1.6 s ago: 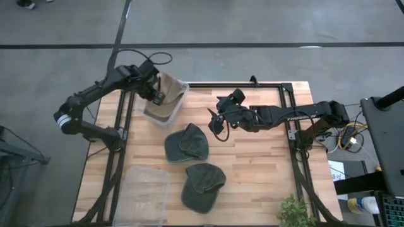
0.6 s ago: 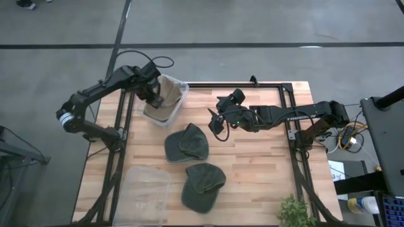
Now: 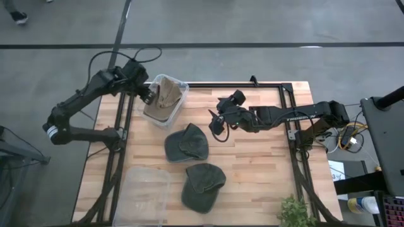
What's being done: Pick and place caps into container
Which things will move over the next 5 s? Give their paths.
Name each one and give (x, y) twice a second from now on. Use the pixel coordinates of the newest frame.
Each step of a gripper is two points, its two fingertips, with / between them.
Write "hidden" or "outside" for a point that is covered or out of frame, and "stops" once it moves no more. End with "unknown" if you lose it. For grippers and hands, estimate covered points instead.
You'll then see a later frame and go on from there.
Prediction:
dark green cap: (203, 187) (203, 187) (203, 187) (203, 187) (203, 187) (203, 187) (201, 186) (198, 183) (202, 147) (208, 101) (200, 81)
robot's left gripper: (143, 89)/(149, 93) (149, 81)/(154, 86) (152, 83)/(157, 88) (158, 86)/(161, 91) (157, 88)/(160, 94) (156, 88)/(159, 94) (156, 90)/(159, 96) (156, 90)/(159, 96) (158, 92)/(160, 98) (162, 91)/(163, 97) (166, 88)/(167, 95)
robot's right gripper: (209, 110)/(218, 99) (214, 123)/(222, 114) (215, 141)/(222, 134) (221, 167)/(229, 161) (217, 191)/(225, 186) (210, 203)/(217, 198) (211, 193)/(214, 191) (211, 187)/(211, 187) (221, 153)/(221, 153) (222, 108)/(222, 108) (212, 89)/(213, 89)

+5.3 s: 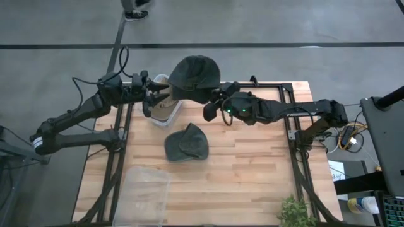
dark green cap: (194, 79) (189, 83) (183, 88) (167, 98) (147, 103) (141, 104) (141, 111) (141, 113) (143, 120) (140, 129) (134, 117)
robot's left gripper: (167, 86)/(168, 93) (166, 85)/(168, 92) (168, 90)/(168, 91) (154, 103)/(154, 103) (140, 109)/(140, 109) (137, 111)/(137, 111) (135, 118)/(135, 118) (135, 118)/(135, 118) (134, 123)/(134, 123) (129, 134)/(129, 134) (126, 132)/(126, 132)
robot's right gripper: (205, 90)/(205, 90) (199, 91)/(199, 91) (196, 94)/(197, 93) (203, 98)/(211, 89) (209, 99)/(217, 89) (209, 99)/(218, 88) (209, 103)/(215, 91) (208, 110)/(211, 99) (200, 123)/(200, 112) (201, 124)/(201, 113) (203, 113)/(204, 103)

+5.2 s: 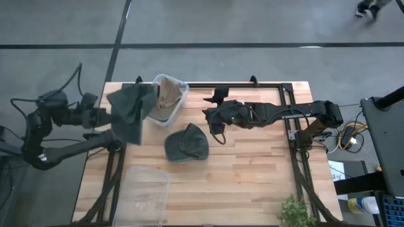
dark green cap: (131, 112) (158, 112) (162, 119) (164, 120) (166, 121) (167, 122) (166, 122) (166, 120) (169, 123) (167, 141) (163, 171)
robot's left gripper: (128, 117)/(128, 117) (150, 114)/(150, 114) (149, 118)/(149, 118) (149, 119)/(149, 119) (153, 121)/(153, 121) (153, 122)/(154, 122) (151, 120)/(151, 120) (146, 118)/(146, 118) (145, 123)/(145, 126) (136, 111)/(134, 115) (123, 90)/(122, 95)
robot's right gripper: (202, 110)/(204, 100) (203, 110)/(204, 100) (199, 133)/(197, 124) (186, 138)/(184, 134) (179, 138)/(177, 134) (180, 136)/(178, 134) (180, 136)/(180, 136) (182, 133)/(182, 133) (184, 132)/(184, 132) (182, 150)/(182, 150) (182, 177)/(182, 177)

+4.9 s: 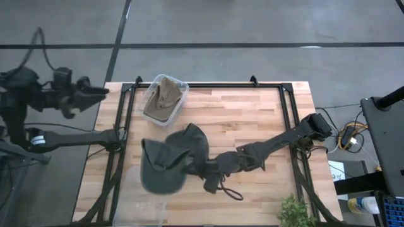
dark green cap: (165, 166) (154, 186) (146, 195) (146, 199) (150, 200) stops
dark green cap: (187, 144) (187, 144) (187, 144) (187, 144) (187, 144) (187, 144) (186, 144) (186, 144) (187, 142) (190, 135) (184, 133)
robot's left gripper: (122, 90)/(121, 95) (129, 91)/(129, 96) (129, 91)/(129, 95) (129, 93)/(129, 97) (129, 94)/(129, 99) (134, 95)/(135, 99) (140, 101)/(142, 105) stops
robot's right gripper: (182, 171)/(182, 171) (170, 186)/(170, 186) (162, 200)/(162, 200) (162, 199)/(158, 197) (171, 187)/(166, 182) (185, 162)/(182, 155) (184, 159)/(181, 152) (186, 163)/(183, 157) (185, 160)/(185, 159) (189, 151)/(189, 151) (192, 143)/(192, 143)

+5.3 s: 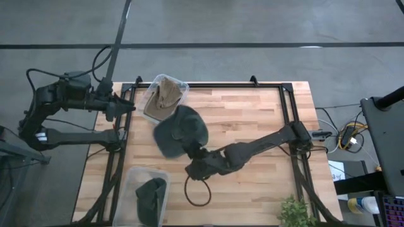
dark green cap: (181, 131) (162, 170) (150, 194) (140, 201) (146, 200) stops
robot's left gripper: (141, 105)/(143, 108) (141, 105)/(144, 108) (141, 105)/(144, 108) (141, 105)/(144, 108) (141, 105)/(143, 108) (141, 105)/(143, 108) (143, 104)/(144, 107) (148, 106)/(148, 106) (142, 110)/(142, 110) (140, 112)/(140, 112) (138, 120)/(138, 120)
robot's right gripper: (186, 150)/(186, 150) (176, 182)/(176, 182) (167, 204)/(167, 204) (158, 210)/(158, 210) (159, 208)/(157, 207) (159, 200)/(153, 198) (169, 180)/(169, 180) (173, 159)/(173, 159) (175, 134)/(175, 134) (212, 127)/(212, 127) (242, 130)/(242, 130)

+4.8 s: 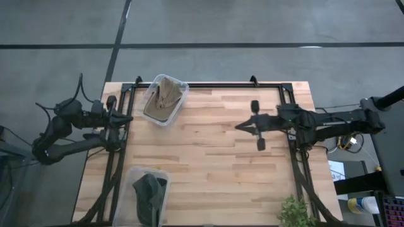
robot's left gripper: (138, 118)/(138, 118) (139, 125)/(139, 125) (144, 123)/(144, 123) (154, 129)/(154, 129) (158, 130)/(158, 130) stops
robot's right gripper: (234, 128)/(234, 128) (248, 132)/(248, 132) (255, 134)/(255, 134) stops

